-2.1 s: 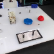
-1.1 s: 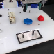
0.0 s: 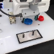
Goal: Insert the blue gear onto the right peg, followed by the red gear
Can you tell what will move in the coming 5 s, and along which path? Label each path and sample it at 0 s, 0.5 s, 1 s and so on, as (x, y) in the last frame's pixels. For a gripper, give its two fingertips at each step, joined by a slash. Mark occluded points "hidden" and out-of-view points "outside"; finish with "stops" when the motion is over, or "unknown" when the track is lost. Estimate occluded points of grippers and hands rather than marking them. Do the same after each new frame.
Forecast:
blue gear: (28, 21) (28, 21) (29, 21) (30, 20) (33, 19) (35, 21) (36, 25) (36, 29) (36, 30) (36, 29) (35, 30)
gripper: (19, 23)/(33, 22) (18, 25)/(32, 23) (21, 24)/(30, 23) (22, 22)/(31, 21) (24, 21)/(34, 20) (26, 23)/(37, 21) (26, 27)/(38, 26) (26, 32)/(38, 30) (26, 34)/(38, 33) (25, 32)/(38, 31) (24, 34)/(36, 32)

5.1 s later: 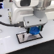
blue gear: (35, 30) (34, 32) (34, 33) (34, 35) (33, 35) stops
gripper: (24, 34)/(36, 32) (24, 35)/(36, 34) (23, 38)/(35, 36) (23, 40)/(35, 38) (21, 34)/(39, 32) (24, 24)/(41, 23) (30, 20)/(44, 19) (36, 18)/(49, 17) (37, 20)/(49, 19) (34, 22)/(46, 21) (32, 22)/(44, 21)

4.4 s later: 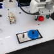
red gear: (41, 18) (41, 18) (41, 18) (41, 17) (42, 14) (41, 14) (40, 17) (39, 23) (39, 28) (37, 30) (37, 29)
gripper: (35, 22)/(46, 21) (33, 22)/(44, 21) (34, 22)/(42, 21) (37, 19)/(43, 19) (37, 15)/(43, 15) (34, 15)/(42, 14) (33, 18)/(41, 18) (32, 25)/(40, 24) (30, 31)/(40, 30) (28, 34)/(37, 33) (29, 32)/(38, 31)

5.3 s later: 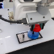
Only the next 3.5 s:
red gear: (37, 28) (36, 29) (34, 30) (34, 30) (34, 30) (34, 32) (34, 33) (33, 33)
gripper: (29, 31)/(37, 30) (23, 34)/(32, 33) (24, 34)/(33, 33) (24, 33)/(33, 32) (26, 34)/(35, 33) (25, 37)/(33, 36) (23, 38)/(33, 36) (21, 36)/(39, 33)

